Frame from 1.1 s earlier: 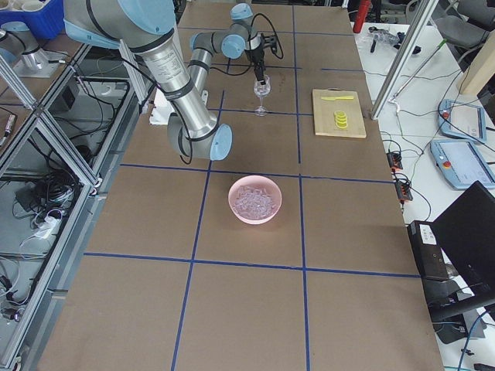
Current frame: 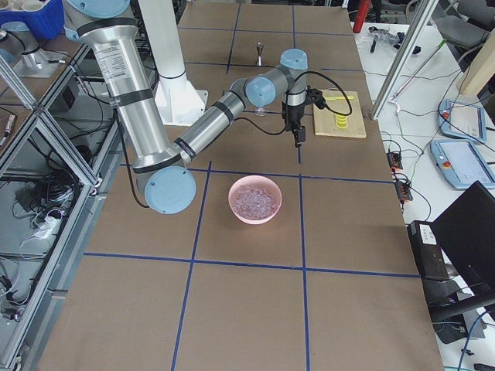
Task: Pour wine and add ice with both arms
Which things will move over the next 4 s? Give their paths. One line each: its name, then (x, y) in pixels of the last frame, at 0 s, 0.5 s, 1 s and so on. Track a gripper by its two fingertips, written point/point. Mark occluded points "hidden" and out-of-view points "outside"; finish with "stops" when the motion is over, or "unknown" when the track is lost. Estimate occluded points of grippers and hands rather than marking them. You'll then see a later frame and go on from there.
robot's right gripper: (288, 136)/(298, 151) (278, 190)/(288, 210) (253, 229)/(258, 254) (245, 239)/(247, 265) (243, 243)/(245, 270) (244, 239)/(247, 266) stops

